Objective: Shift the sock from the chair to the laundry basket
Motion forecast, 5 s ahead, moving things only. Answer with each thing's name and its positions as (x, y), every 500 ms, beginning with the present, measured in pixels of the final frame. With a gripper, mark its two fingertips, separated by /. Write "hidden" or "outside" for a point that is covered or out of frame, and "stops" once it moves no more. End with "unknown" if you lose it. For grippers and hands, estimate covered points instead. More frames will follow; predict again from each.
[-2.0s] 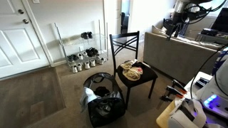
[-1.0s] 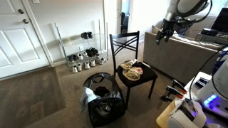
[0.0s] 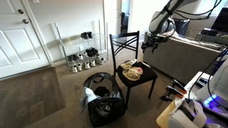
gripper: (152, 53)/(144, 53) (147, 54)/(139, 54) (147, 54)/(139, 54) (141, 57)/(134, 54) (139, 60)/(132, 57) (139, 63)/(134, 60) (139, 65)/(136, 62) (139, 66)/(136, 63) (139, 65)/(137, 62) (138, 65)/(136, 62) (136, 65)/(134, 63)

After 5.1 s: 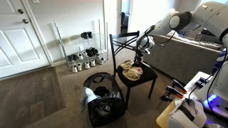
gripper: (136, 65)/(134, 63) (137, 65)/(135, 63) (137, 64)/(135, 62) (137, 66)/(138, 63) (138, 66)/(138, 62) (138, 66)/(139, 62) (140, 67)/(140, 62) (140, 66)/(139, 62) (139, 67)/(138, 63) (138, 68)/(138, 65) (138, 66)/(138, 66)

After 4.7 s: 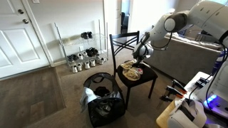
black sock: (136, 65) (137, 65) (137, 63) (139, 62) (139, 60) (138, 60) (137, 60) (135, 59) (133, 59) (127, 64) (125, 66)
gripper: (138, 68)/(138, 66) (138, 66)/(138, 65) (139, 64)/(139, 63) (139, 62)/(139, 61) (143, 56)/(143, 56) (142, 55)/(142, 54) (140, 57)/(140, 56) (139, 55)/(139, 55) (136, 56)/(136, 55) (129, 61)/(129, 61) (128, 62)/(127, 61)

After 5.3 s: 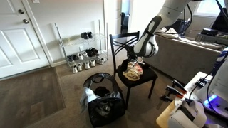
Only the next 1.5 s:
black sock: (124, 66) (112, 67) (102, 71) (102, 88)
gripper: (127, 62)/(127, 61) (113, 62)/(112, 61) (104, 64)/(103, 63) (105, 65)/(100, 60)

